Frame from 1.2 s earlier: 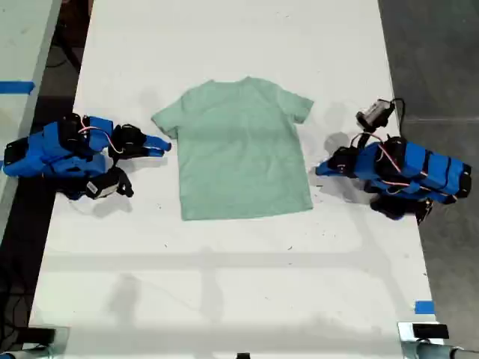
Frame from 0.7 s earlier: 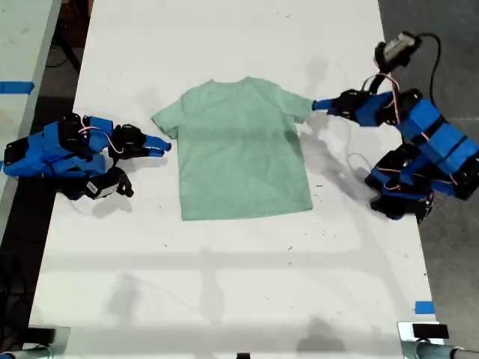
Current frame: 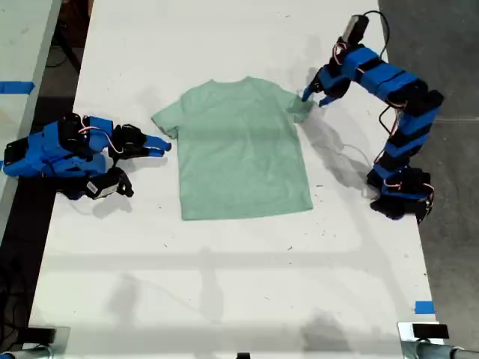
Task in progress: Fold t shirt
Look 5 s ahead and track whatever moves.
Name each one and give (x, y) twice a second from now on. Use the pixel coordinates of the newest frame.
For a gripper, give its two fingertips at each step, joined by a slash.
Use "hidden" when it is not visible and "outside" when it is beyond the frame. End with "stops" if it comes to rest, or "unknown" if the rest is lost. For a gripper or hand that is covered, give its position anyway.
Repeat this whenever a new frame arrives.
robot's right gripper: (320, 96)/(331, 101) (313, 108)/(317, 110) (281, 91)/(282, 91) (251, 108)/(266, 108) (311, 126)/(313, 126) (320, 168)/(322, 168) stops

